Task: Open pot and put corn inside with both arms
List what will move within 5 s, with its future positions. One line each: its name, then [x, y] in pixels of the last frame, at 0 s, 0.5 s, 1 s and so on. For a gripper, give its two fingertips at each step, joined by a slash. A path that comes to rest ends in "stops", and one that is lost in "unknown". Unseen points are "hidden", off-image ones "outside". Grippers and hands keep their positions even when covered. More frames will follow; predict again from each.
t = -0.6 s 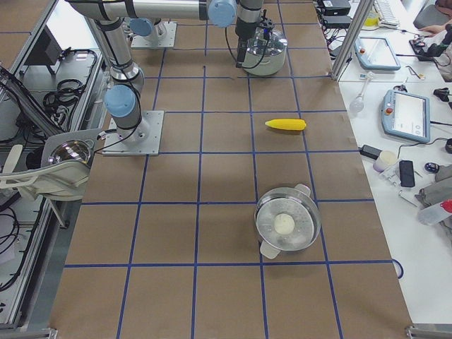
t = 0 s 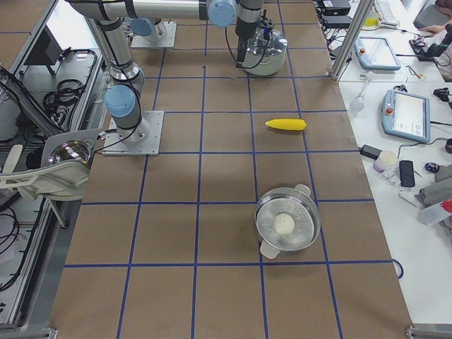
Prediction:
glass pot lid: [265, 40] [265, 40] [265, 40] [265, 40] [265, 40] [265, 40] [265, 40] [265, 40] [265, 40] [265, 40] [271, 27]
robot's left gripper: outside outside outside outside outside outside/[259, 7] [266, 16]/[271, 25] [267, 27]/[271, 36] [266, 32]/[268, 39] [267, 32]/[269, 37] [272, 20]/[275, 25]
robot's right gripper: [240, 53]/[238, 67] [240, 54]/[238, 67] [239, 55]/[238, 68] [238, 55]/[237, 69] [238, 56]/[237, 69] [240, 56]/[238, 70] [254, 68]/[253, 80] [265, 81]/[264, 94] [278, 96]/[276, 110] [283, 112]/[282, 125] [282, 120]/[281, 133]

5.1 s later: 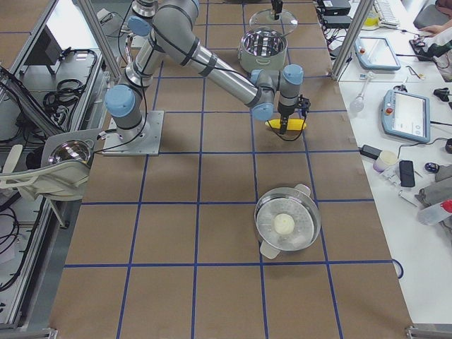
yellow corn cob: [286, 124] [289, 101] [292, 77] [287, 56] [277, 36] [270, 39] [266, 48] [266, 52] stops
glass pot lid: [273, 23] [265, 19] [257, 15] [253, 17] [250, 22] stops
robot's left gripper: [274, 15]/[276, 20] [273, 1]/[275, 6] [263, 1]/[264, 6] [253, 10]/[254, 15] [251, 14]/[252, 19] [251, 9]/[253, 17] outside outside outside outside outside
robot's right gripper: [283, 121]/[281, 133] [288, 122]/[287, 128] [291, 93]/[291, 99] [283, 47]/[284, 52] [269, 34]/[270, 38] [265, 37]/[268, 44] [267, 32]/[271, 44] [272, 35]/[273, 48] [267, 37]/[266, 51] [257, 44]/[257, 57] [250, 40]/[250, 53]

